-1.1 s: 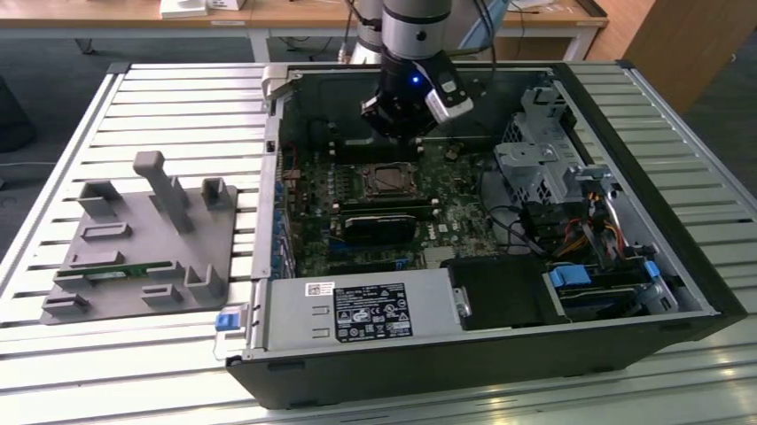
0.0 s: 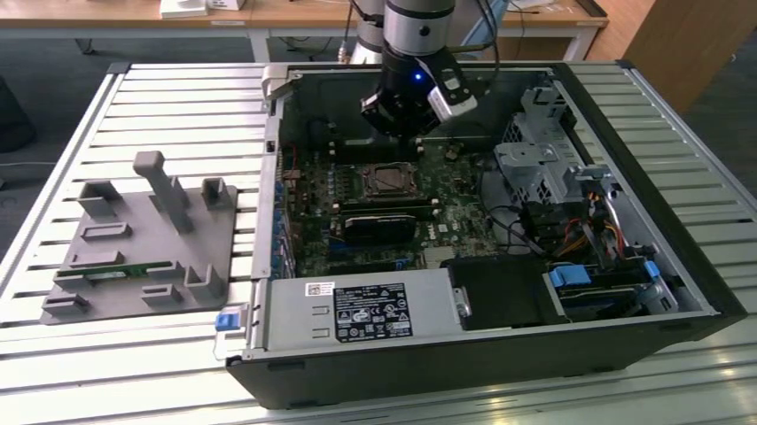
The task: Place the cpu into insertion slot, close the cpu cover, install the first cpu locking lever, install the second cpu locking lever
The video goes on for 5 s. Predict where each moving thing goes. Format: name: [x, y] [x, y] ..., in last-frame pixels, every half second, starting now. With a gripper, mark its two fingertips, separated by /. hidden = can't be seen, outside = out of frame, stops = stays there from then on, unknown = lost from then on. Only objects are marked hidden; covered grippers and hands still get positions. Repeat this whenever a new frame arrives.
gripper: [400, 163]/[400, 163] [401, 168]/[400, 168] [401, 171]/[400, 172] [402, 179]/[401, 179] [403, 186]/[403, 186] [402, 184]/[402, 184] [403, 188]/[403, 188] [399, 191]/[399, 191] [387, 192]/[386, 192] [386, 196]/[385, 196] [383, 198]/[382, 198]

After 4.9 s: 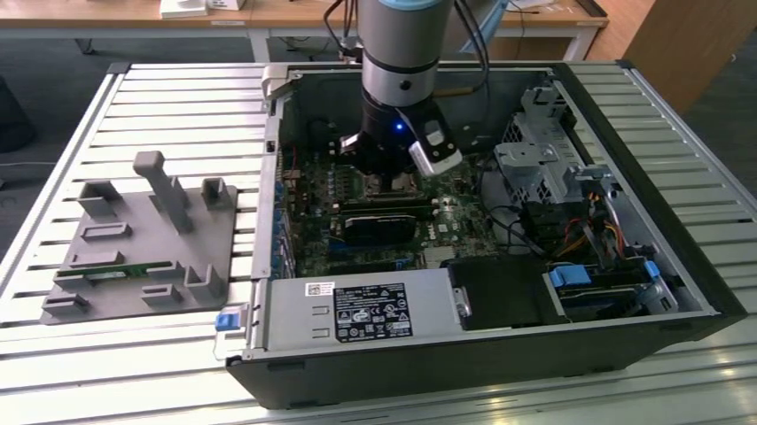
gripper: [384, 198]/[384, 198] [379, 200]/[379, 200] [378, 203]/[378, 203] [377, 202]/[377, 202] [374, 202]/[374, 202] [373, 206]/[373, 206] [373, 208]/[372, 208] stops

